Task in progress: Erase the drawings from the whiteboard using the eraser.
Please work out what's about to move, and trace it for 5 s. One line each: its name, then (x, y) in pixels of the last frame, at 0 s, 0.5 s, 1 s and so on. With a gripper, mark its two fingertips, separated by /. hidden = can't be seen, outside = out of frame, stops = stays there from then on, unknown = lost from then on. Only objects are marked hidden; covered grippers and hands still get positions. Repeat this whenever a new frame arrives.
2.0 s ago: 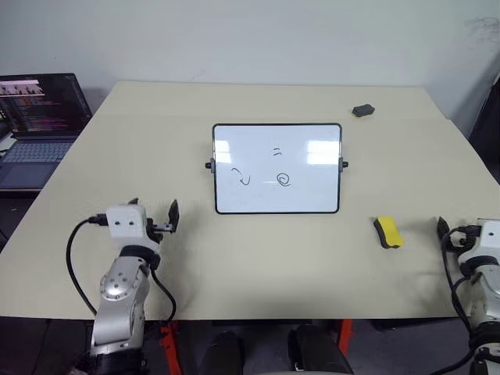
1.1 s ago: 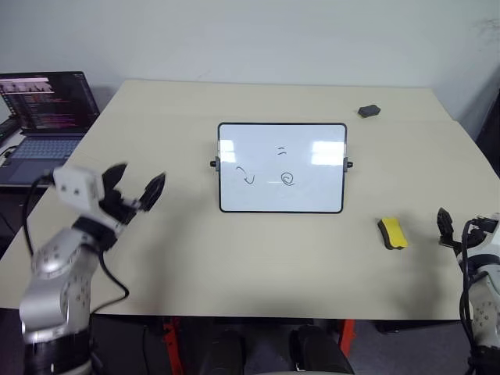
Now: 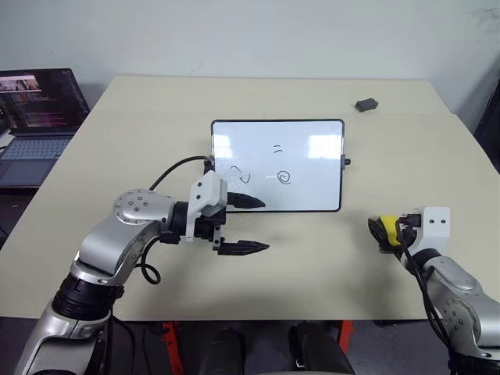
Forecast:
yellow and black eraser: (389, 232) (389, 232) (387, 230) (378, 195) (297, 138) (284, 143) (285, 148) (277, 169) (281, 163) (284, 157) (308, 167)
left gripper: (266, 205)/(270, 246) (276, 205)/(278, 247) (273, 209)/(276, 251) (251, 191)/(262, 227) (219, 171)/(242, 195) (212, 174)/(235, 199) (212, 174)/(235, 199) (212, 175)/(235, 200) (212, 176)/(235, 201) (212, 177)/(235, 202) (207, 186)/(232, 208)
right gripper: (369, 219)/(405, 216) (368, 218)/(405, 216) (372, 219)/(390, 216) (360, 186)/(380, 182) (281, 133)/(298, 123) (272, 141)/(287, 132) (274, 146)/(288, 136) (266, 168)/(279, 157) (269, 162)/(282, 151) (273, 155)/(286, 145) (293, 162)/(310, 155)

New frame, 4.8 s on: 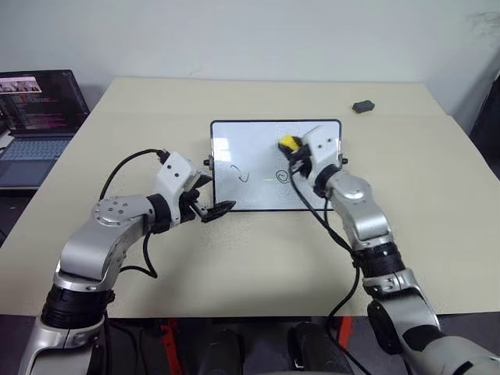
yellow and black eraser: (294, 148) (330, 195) (317, 181) (299, 178) (282, 187) (279, 185) (276, 184) (287, 178) (306, 204) (280, 177) (246, 145)
left gripper: (212, 178)/(237, 202) (199, 197)/(225, 216) (198, 194)/(224, 213) (202, 193)/(228, 213) (204, 193)/(230, 213) (204, 193)/(230, 213) (204, 194)/(230, 213) (204, 196)/(230, 215) (183, 202)/(212, 215) (172, 199)/(203, 210) (173, 195)/(204, 207)
right gripper: (279, 145)/(296, 137) (313, 189)/(330, 182) (301, 176)/(316, 167) (284, 175)/(296, 165) (270, 184)/(279, 173) (267, 184)/(276, 173) (264, 183)/(273, 172) (270, 174)/(283, 164) (288, 199)/(301, 190) (264, 174)/(275, 163) (235, 145)/(244, 133)

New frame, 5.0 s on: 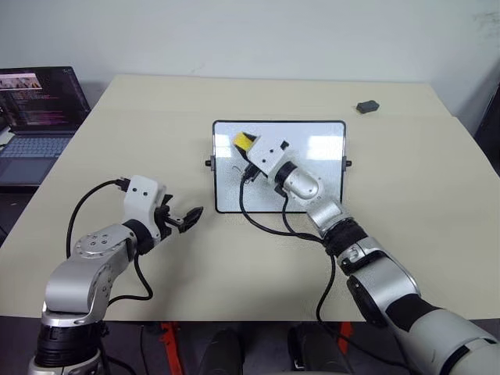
yellow and black eraser: (246, 145) (248, 187) (246, 147) (231, 166) (226, 163) (226, 164) (229, 166) (234, 172) (237, 187) (282, 153) (383, 196)
left gripper: (173, 195)/(204, 207) (184, 193)/(213, 208) (188, 194)/(216, 208) (189, 194)/(217, 209) (190, 194)/(218, 209) (191, 193)/(218, 209) (191, 193)/(219, 209) (191, 193)/(219, 209) (191, 192)/(219, 209) (201, 188)/(229, 204) (262, 181)/(279, 215)
right gripper: (235, 145)/(244, 133) (237, 190)/(242, 176) (234, 147)/(241, 133) (220, 168)/(224, 155) (215, 164)/(220, 150) (215, 166)/(220, 152) (219, 169)/(224, 155) (224, 175)/(230, 162) (226, 191)/(234, 177) (264, 148)/(280, 138) (368, 188)/(387, 184)

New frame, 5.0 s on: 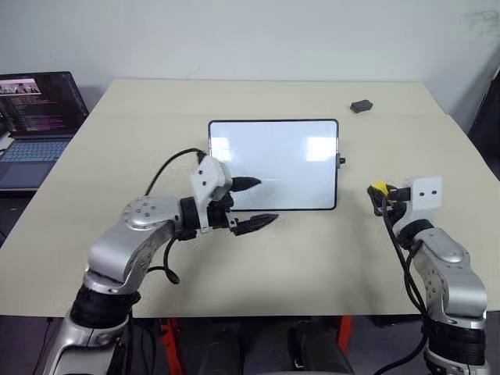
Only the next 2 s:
yellow and black eraser: (383, 196) (386, 223) (390, 224) (393, 226) (395, 227)
left gripper: (262, 181)/(279, 215) (298, 205)/(300, 246) (240, 198)/(257, 224) (182, 190)/(215, 201) (150, 198)/(189, 200)
right gripper: (368, 188)/(387, 184) (372, 214)/(391, 210) (358, 212)/(384, 204) (344, 210)/(376, 197) (337, 217)/(371, 205)

